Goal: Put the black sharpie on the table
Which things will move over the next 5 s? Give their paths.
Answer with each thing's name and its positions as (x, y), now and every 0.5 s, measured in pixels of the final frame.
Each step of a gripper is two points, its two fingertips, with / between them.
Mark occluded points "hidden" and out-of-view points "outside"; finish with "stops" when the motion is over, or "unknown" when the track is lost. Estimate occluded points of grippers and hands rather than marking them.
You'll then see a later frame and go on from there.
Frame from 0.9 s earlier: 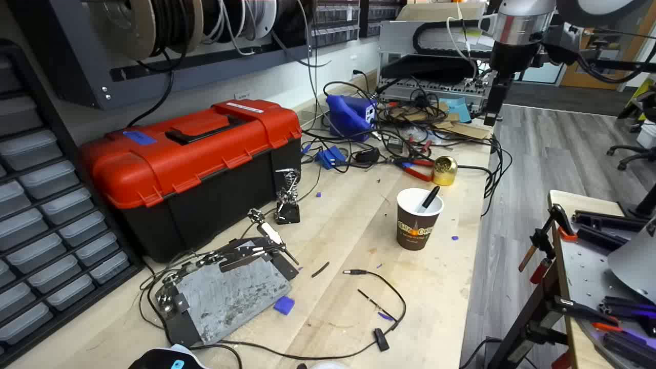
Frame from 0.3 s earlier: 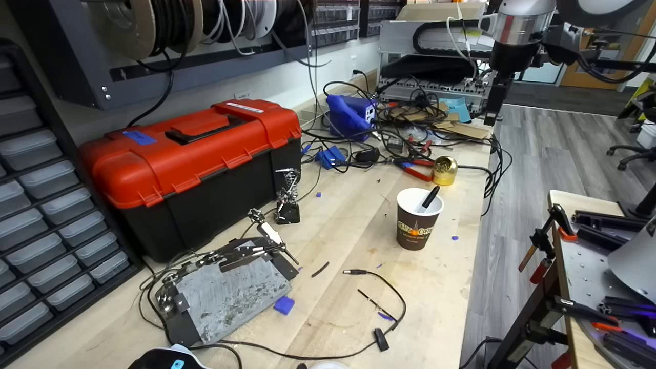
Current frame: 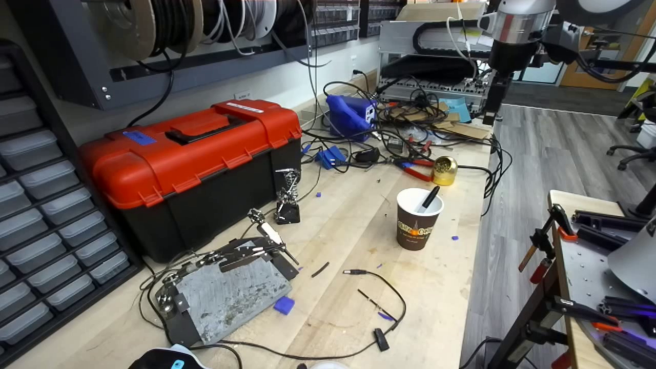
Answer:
gripper: (494, 104)/(487, 122) (478, 105)/(471, 121) (457, 117)/(450, 133) (438, 134)/(431, 151) (434, 152)/(428, 170) (436, 160)/(431, 180) (446, 172)/(442, 193) (447, 173)/(442, 194) (445, 175)/(440, 196) (439, 182)/(433, 201) (432, 187)/(430, 197)

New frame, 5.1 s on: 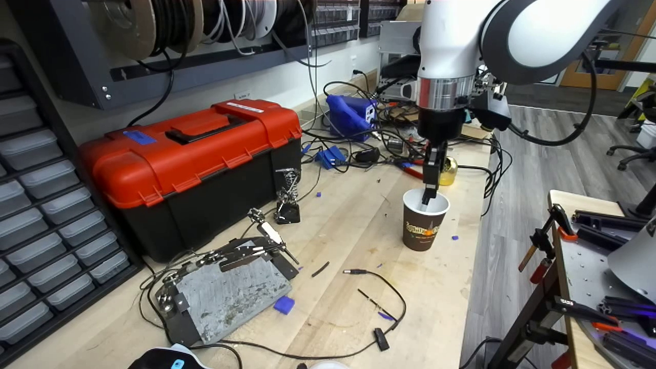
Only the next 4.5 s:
black sharpie marker: (423, 205) (419, 203) (416, 191) (414, 166) (421, 166) (428, 169) (435, 171) (419, 185) (403, 198) (393, 207)
gripper: (432, 188)/(430, 196) (425, 184)/(424, 188) (423, 172)/(422, 175) (424, 137)/(423, 140) (432, 101)/(431, 103) (442, 133)/(442, 135) (431, 154)/(431, 157) (419, 159)/(420, 165) (404, 145)/(405, 159) (398, 138)/(396, 155)

